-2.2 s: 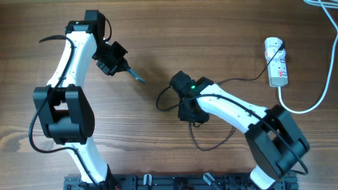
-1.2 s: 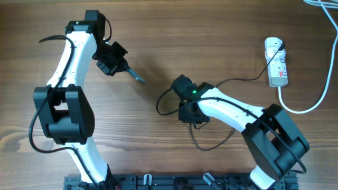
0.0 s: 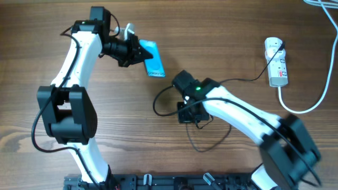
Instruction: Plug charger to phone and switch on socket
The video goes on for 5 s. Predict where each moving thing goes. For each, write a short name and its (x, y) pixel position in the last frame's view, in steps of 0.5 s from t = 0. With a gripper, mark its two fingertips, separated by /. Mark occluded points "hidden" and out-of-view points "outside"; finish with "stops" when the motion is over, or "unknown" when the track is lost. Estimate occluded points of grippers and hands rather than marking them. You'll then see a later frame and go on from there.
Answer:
blue Galaxy smartphone: (152, 58) (173, 56) (185, 58) (181, 60) stops
black charger cable: (223, 106) (217, 104) (215, 102) stops
robot's left gripper: (153, 57)/(153, 57) (179, 55)/(179, 55) (186, 56)/(186, 56) (181, 60)/(181, 60) stops
robot's right gripper: (186, 120)/(187, 120) (176, 117)/(177, 117) (179, 106)/(179, 106) (177, 99)/(177, 99) stops

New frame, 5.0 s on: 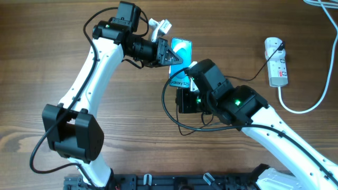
blue Galaxy smartphone: (180, 63) (180, 63) (180, 62) (180, 62) (180, 62) (177, 61) (175, 59) (179, 67) (170, 70) (160, 72) (166, 74)
robot's left gripper: (181, 62)/(181, 62) (181, 62)/(181, 62) (180, 61)/(180, 61) (180, 61)/(180, 61) (180, 62)/(180, 62) (178, 61)/(179, 61) (177, 59)/(177, 59) (180, 67)/(180, 67) (173, 67)/(173, 67) (160, 70)/(160, 70) (164, 76)/(165, 76)
robot's right gripper: (178, 100)/(178, 100) (178, 100)/(178, 100) (177, 99)/(177, 99) (177, 99)/(177, 99) (177, 99)/(177, 99) (175, 97)/(176, 97) (174, 94)/(175, 94) (176, 77)/(184, 76) (181, 90)/(208, 92) (189, 93)/(216, 99) (184, 96)/(210, 102)

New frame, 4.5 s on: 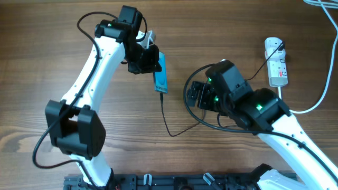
blue Galaxy smartphone: (160, 72) (166, 74) (171, 76) (172, 78) (171, 80) (168, 82) stops
robot's left gripper: (160, 70)/(160, 70) (164, 76)/(165, 76) (172, 75)/(172, 75) (173, 77)/(173, 77) (169, 79)/(174, 78) (161, 82)/(169, 81) (152, 84)/(169, 81) (126, 57)/(152, 50) (119, 56)/(147, 49) stops
robot's right gripper: (189, 93)/(216, 99) (184, 96)/(210, 102) (182, 97)/(209, 104) (182, 98)/(208, 104) (182, 98)/(208, 104) (182, 98)/(208, 105) (191, 106)/(219, 112) (225, 87)/(252, 98) (284, 50)/(310, 67) (298, 54)/(322, 69) (291, 61)/(312, 75)

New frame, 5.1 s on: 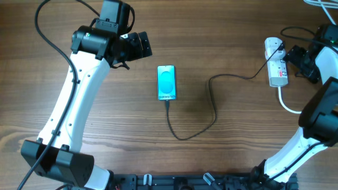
robot's right gripper: (289, 61)/(310, 76) (286, 60)/(306, 75) (285, 61)/(304, 76) (283, 61)/(302, 76) (284, 64)/(302, 82) (292, 65)/(315, 86) (281, 95)/(300, 118) (281, 94)/(298, 119) (261, 86)/(290, 95) (246, 100)/(276, 97) (241, 99)/(271, 94)

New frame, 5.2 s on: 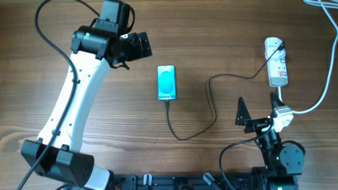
robot's left gripper: (119, 56)/(147, 49) (119, 56)/(147, 49) (119, 56)/(147, 49) (119, 56)/(147, 49) (119, 56)/(147, 49) (118, 56)/(146, 49) (113, 72)/(140, 65) (99, 80)/(127, 76) (87, 97)/(116, 95) (86, 108)/(116, 106) (82, 108)/(112, 106)

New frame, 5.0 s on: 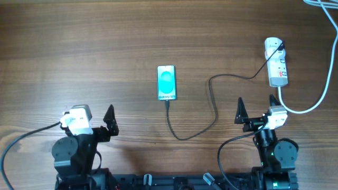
robot's left gripper: (82, 108)/(112, 106) (86, 103)/(114, 102) (85, 99)/(113, 98) (87, 98)/(116, 98) (82, 103)/(110, 99) stops

